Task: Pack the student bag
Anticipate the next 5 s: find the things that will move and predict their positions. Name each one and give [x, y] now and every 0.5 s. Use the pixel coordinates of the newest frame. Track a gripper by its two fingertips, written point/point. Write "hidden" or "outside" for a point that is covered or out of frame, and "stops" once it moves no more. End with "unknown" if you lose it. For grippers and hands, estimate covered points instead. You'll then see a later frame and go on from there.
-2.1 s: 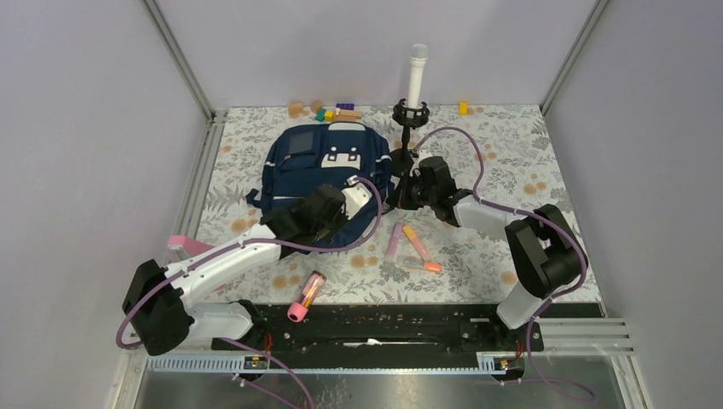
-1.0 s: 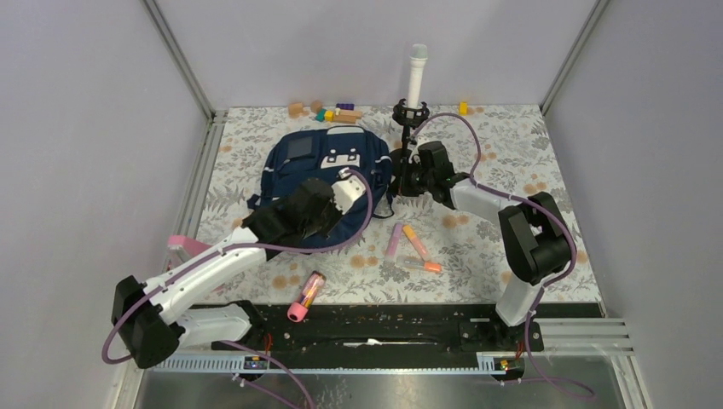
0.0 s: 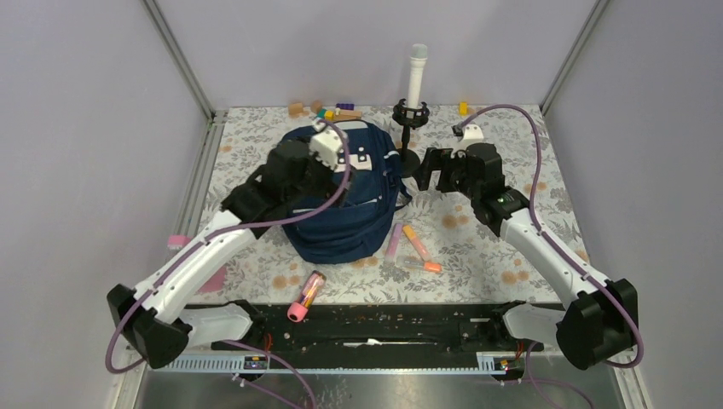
robot's left gripper: [321, 164]/[352, 184] [267, 194]/[299, 195] [280, 203]/[308, 201] [281, 204]/[307, 203] [280, 204]/[308, 202] [281, 202]/[308, 201] [282, 203]/[310, 203] [282, 203]/[310, 203] [326, 191]/[353, 199] [345, 194]/[370, 198] [345, 192]/[369, 194]
robot's right gripper: [414, 173]/[442, 170] [404, 190]/[428, 192] [396, 191]/[414, 192] [387, 177]/[399, 179] [381, 168]/[395, 173] [379, 167]/[391, 176] [379, 164]/[386, 172] [382, 167]/[384, 169] [389, 168]/[390, 169] [391, 177]/[392, 177] [395, 188]/[396, 188]

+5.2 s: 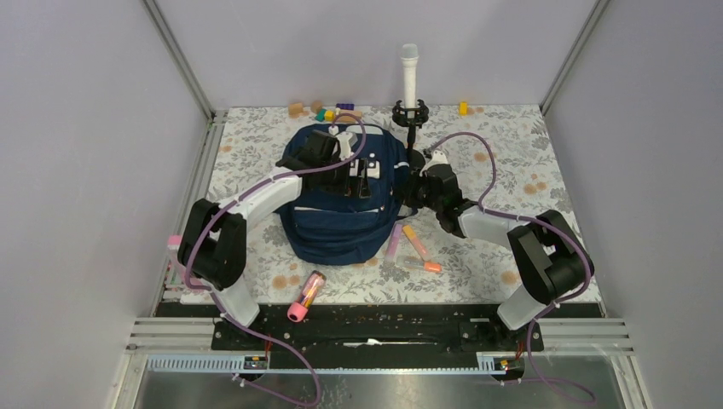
robot's left gripper: [345, 190]/[370, 194] [357, 200]/[385, 214] [370, 208]/[378, 211] [377, 208]/[377, 209] [375, 200]/[376, 201] [375, 191]/[376, 191] [375, 188]/[376, 189] [375, 189]/[376, 189] [375, 189]/[376, 189] [373, 189]/[376, 190] [357, 181]/[384, 191]
robot's right gripper: [395, 192]/[396, 192] [396, 196]/[397, 196] [397, 198]/[398, 198] [403, 203]/[403, 203] [398, 213]/[399, 213] [392, 219]/[393, 219] [382, 230]/[383, 230] [365, 239]/[366, 238] [349, 242]/[350, 241] [363, 246]/[386, 233] [401, 229]/[428, 223]

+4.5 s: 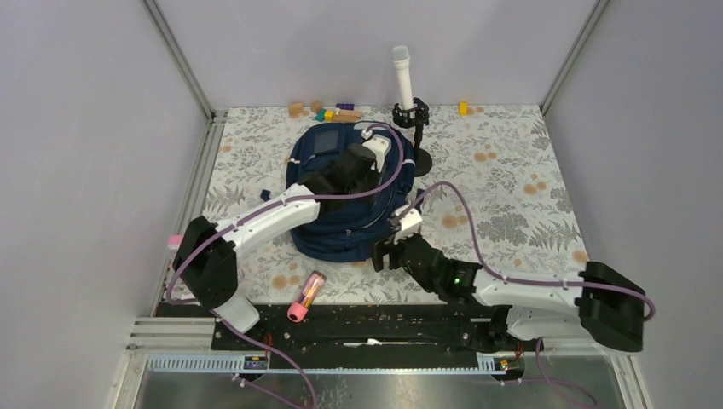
robot's left gripper: [371, 188]/[377, 190] [355, 188]/[382, 197] [342, 235]/[358, 237] [351, 235]/[352, 235] [343, 224]/[344, 224] [338, 221]/[339, 221] [339, 218]/[339, 218] [338, 213]/[338, 213] [313, 210]/[313, 210] [286, 208]/[286, 208] [278, 190]/[279, 190]
robot's right gripper: [367, 245]/[391, 232] [401, 230]/[429, 223] [403, 235]/[429, 230] [404, 237]/[430, 231] [380, 223]/[406, 208] [365, 219]/[384, 198] [364, 206]/[379, 187] [366, 195]/[366, 195] [370, 196]/[370, 196] stops

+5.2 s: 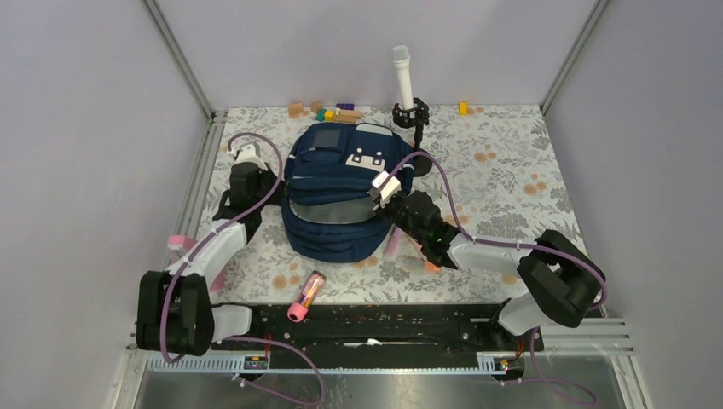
navy blue backpack: [346, 192] [346, 192] [347, 192] [347, 192] [347, 192] [347, 192] [349, 194] [351, 197] [349, 198] [334, 197] [325, 195]
robot's left gripper: [281, 183]/[282, 183] [285, 168]/[286, 168] [288, 155]/[288, 155] [292, 153]/[295, 152] [256, 143]/[282, 134] [289, 153]/[319, 173] [313, 174]/[336, 203] [336, 181]/[339, 187] [326, 177]/[327, 178] [302, 169]/[304, 170] [292, 166]/[293, 167]
robot's right gripper: [374, 192]/[374, 192] [375, 191]/[375, 191] [376, 191]/[376, 191] [376, 193]/[376, 193] [379, 189]/[379, 189] [379, 188]/[379, 188] [380, 189]/[380, 189] [385, 192]/[385, 192] [384, 202]/[405, 188] [384, 231]/[404, 228] [333, 277]/[358, 278]

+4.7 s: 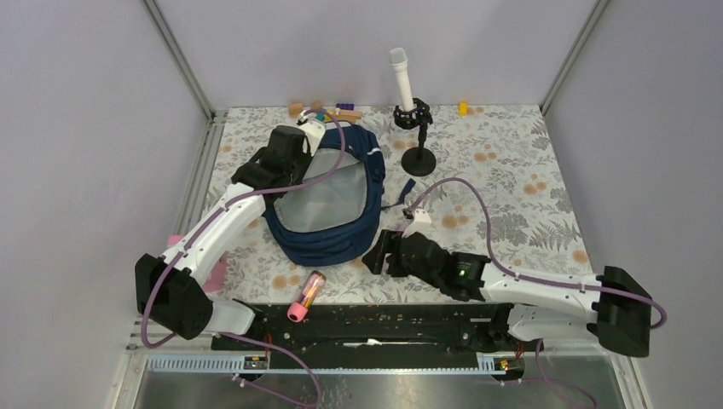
pencil tube with pink cap: [306, 296] [306, 296] [306, 296] [308, 296] [315, 296] [326, 295] [338, 268] [351, 239] [344, 210] [331, 203] [329, 197]
robot's right gripper: [363, 258]/[385, 258] [306, 295]/[331, 298] [293, 304]/[323, 307] [291, 295]/[321, 294] [316, 286]/[338, 283] [319, 283]/[338, 281] [341, 283]/[359, 280] [370, 241]/[389, 239] [332, 192]/[348, 194] [324, 191]/[339, 196] [323, 184]/[341, 191]

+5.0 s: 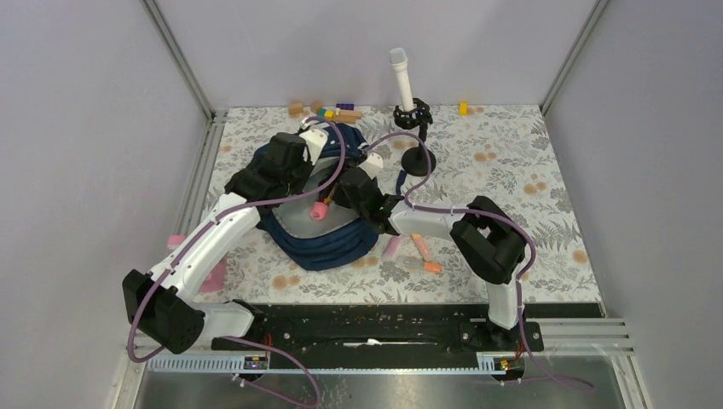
navy blue backpack: [319, 198] [319, 198] [316, 197] [316, 194] [316, 194] [318, 194] [322, 191] [330, 187] [338, 183] stops
robot's left gripper: [295, 175]/[296, 176] [296, 176]/[297, 177] [307, 191]/[309, 192] [310, 203]/[337, 221] [275, 198]/[308, 207] [268, 196]/[302, 204] [275, 208]/[307, 210] [278, 226]/[306, 220] [290, 219]/[303, 217] [301, 209]/[313, 208] [300, 212]/[313, 211]
robot's right gripper: [321, 183]/[341, 191] [332, 187]/[354, 190] [375, 191]/[400, 191] [373, 211]/[399, 206] [352, 224]/[370, 226] [348, 225]/[359, 229] [374, 208]/[374, 208] [399, 184]/[399, 184] stops

